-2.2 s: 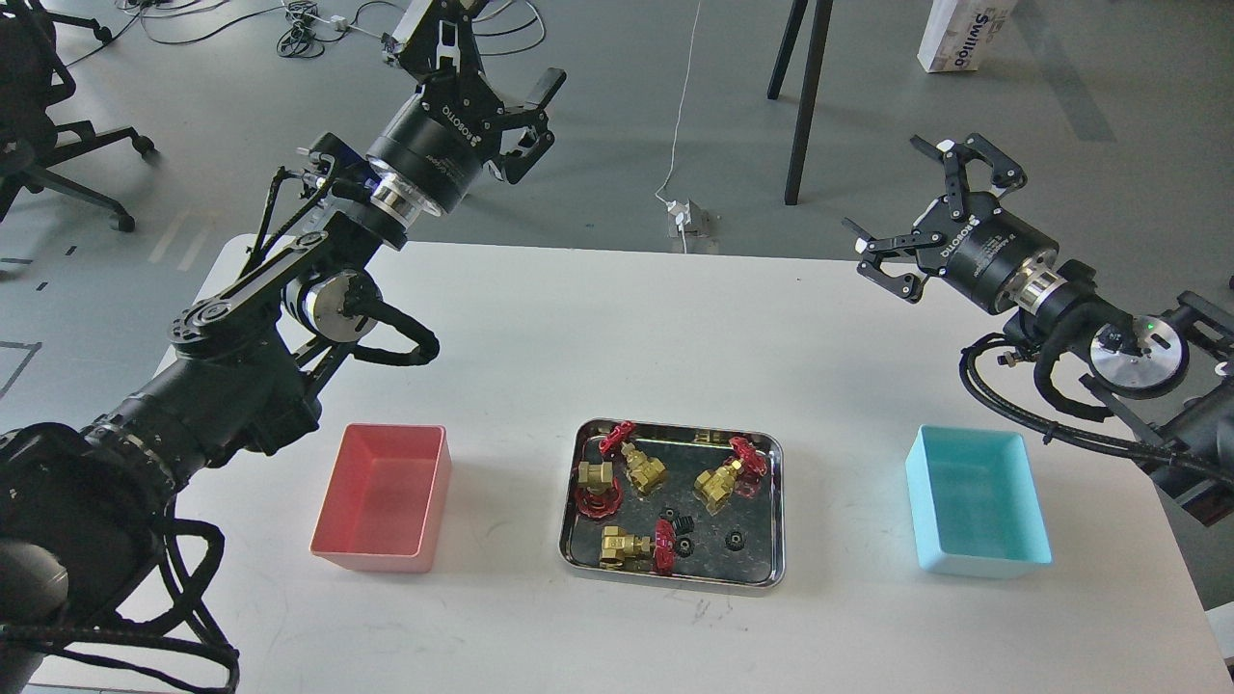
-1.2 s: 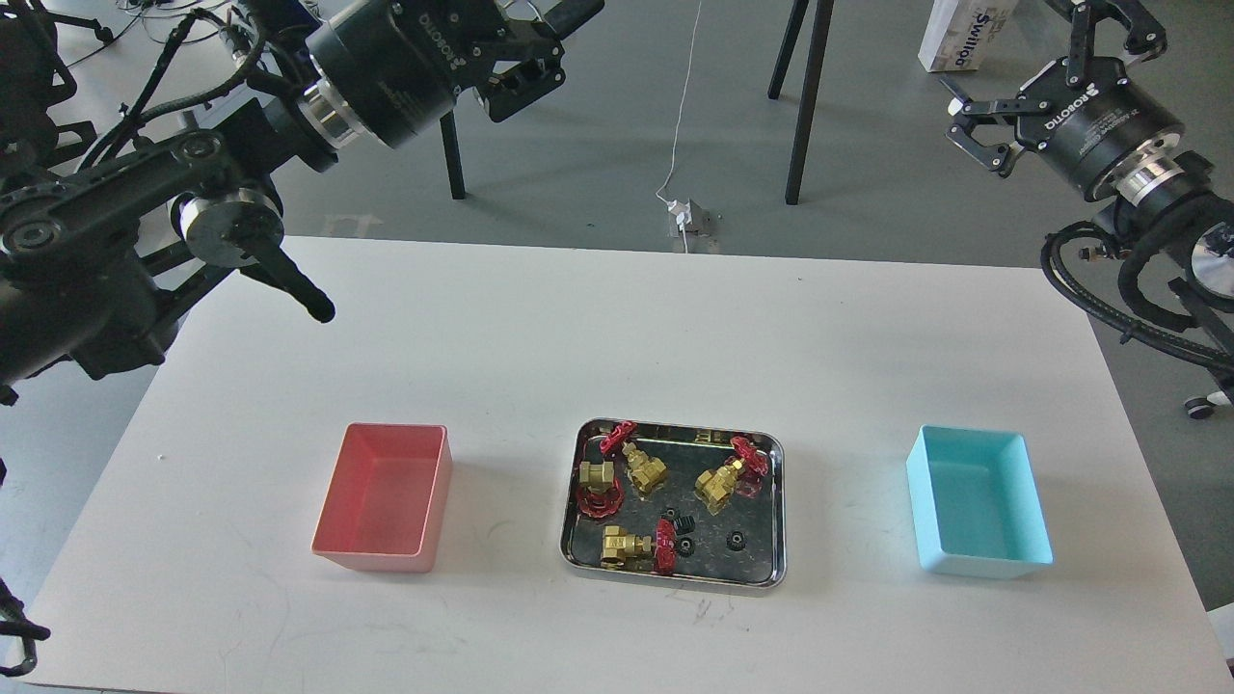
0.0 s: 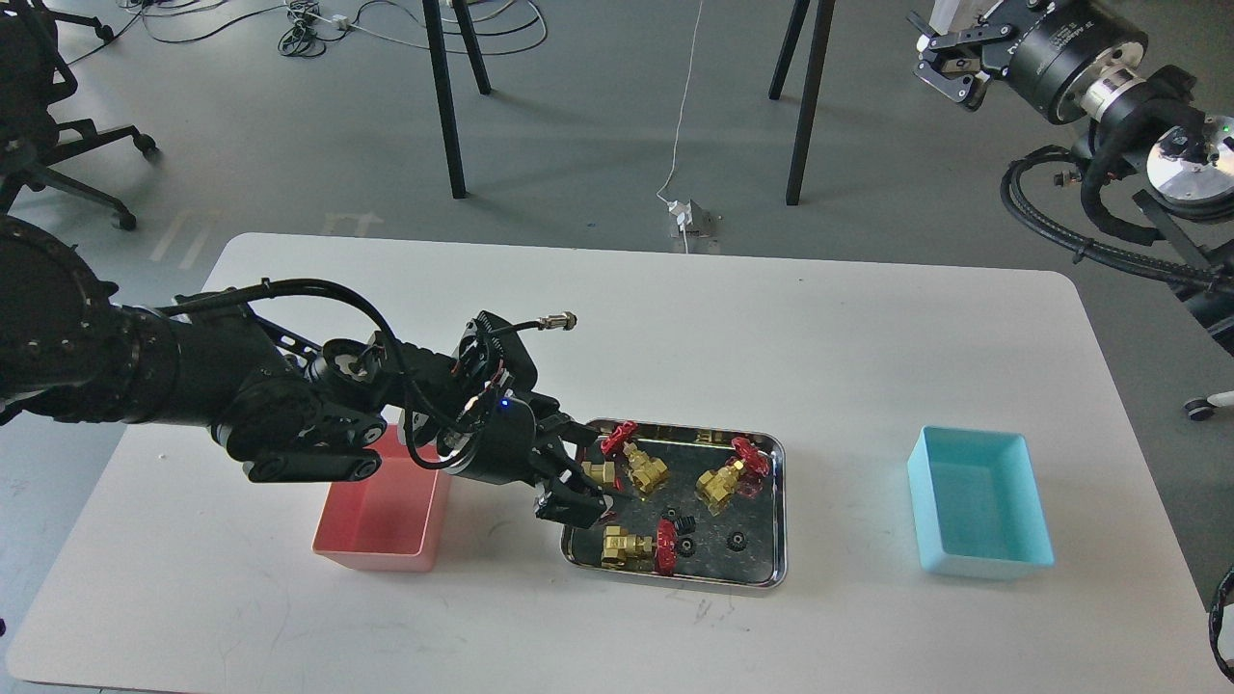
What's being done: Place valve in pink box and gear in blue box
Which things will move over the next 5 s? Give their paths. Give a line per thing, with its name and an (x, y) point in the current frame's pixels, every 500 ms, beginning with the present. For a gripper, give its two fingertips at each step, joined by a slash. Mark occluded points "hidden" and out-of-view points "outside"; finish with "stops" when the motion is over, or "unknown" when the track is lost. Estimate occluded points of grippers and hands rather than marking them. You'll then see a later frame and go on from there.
brass valve with red handwheel: (598, 490) (598, 490) (599, 488) (602, 485) (602, 483) (602, 480) (590, 465) (484, 442) (393, 439) (393, 460) (393, 481)
robot's left gripper: (608, 507)/(577, 450) (606, 512)/(577, 461) (608, 497)/(588, 462) (605, 487)/(589, 458) (599, 484)/(594, 474) (602, 478)/(597, 470) (584, 460)/(580, 452) (474, 393)/(468, 385) (372, 442)/(366, 434) (380, 464)/(374, 456) (391, 482)/(377, 467)
robot's right gripper: outside/(914, 9) outside/(895, 48) outside/(894, 69) outside/(895, 83) (972, 13)/(897, 97) (972, 24)/(897, 106) (971, 24)/(897, 106) outside/(902, 30) outside/(920, 5) outside/(922, 35) outside/(922, 44)

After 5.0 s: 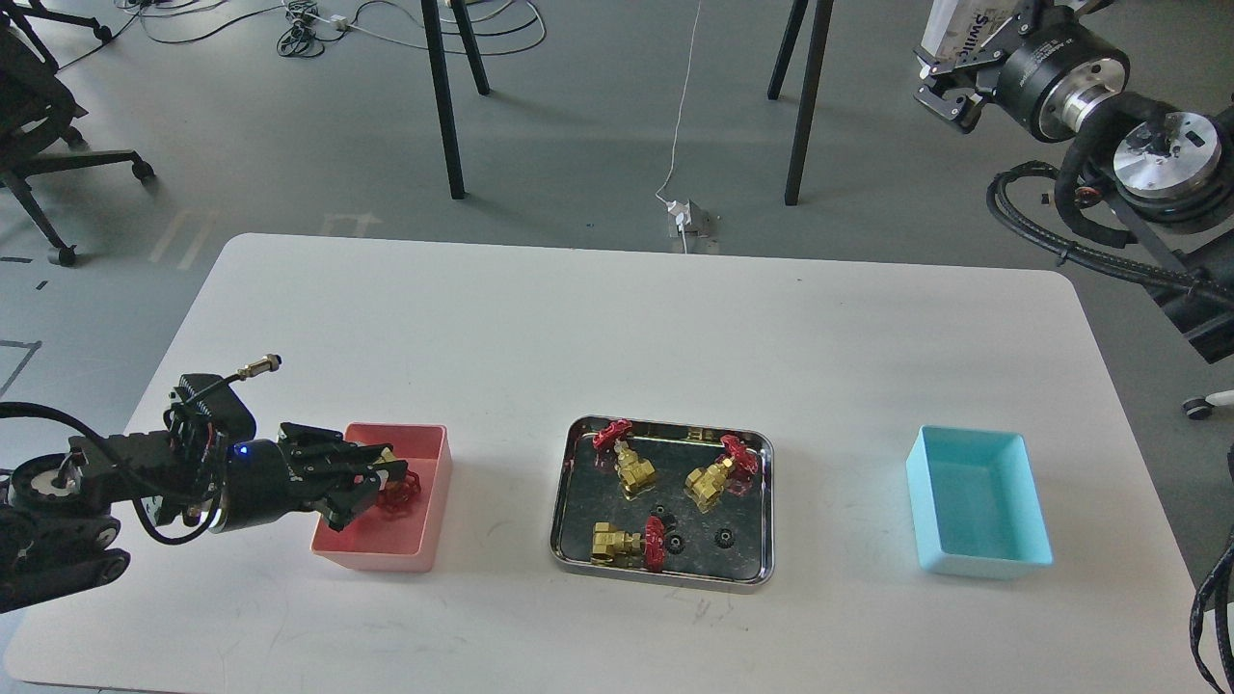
small black gear: (725, 538) (725, 538) (725, 538) (725, 538) hidden hidden hidden hidden hidden (737, 495) (926, 356)
robot's left gripper: (391, 483)/(377, 467) (396, 468)/(362, 438) (494, 230)/(473, 260) outside/(563, 35) outside/(662, 67) outside/(652, 87) outside/(646, 103) (565, 9)/(643, 112) (563, 21)/(640, 122) stops
robot's right gripper: outside/(922, 44) outside/(919, 55) (803, 34)/(811, 127) (745, 453)/(816, 428) (702, 539)/(734, 510) (705, 536)/(737, 508) (706, 540)/(735, 516) (707, 549)/(730, 530) (716, 548)/(727, 539) (716, 517)/(726, 510) (888, 345)/(900, 348)

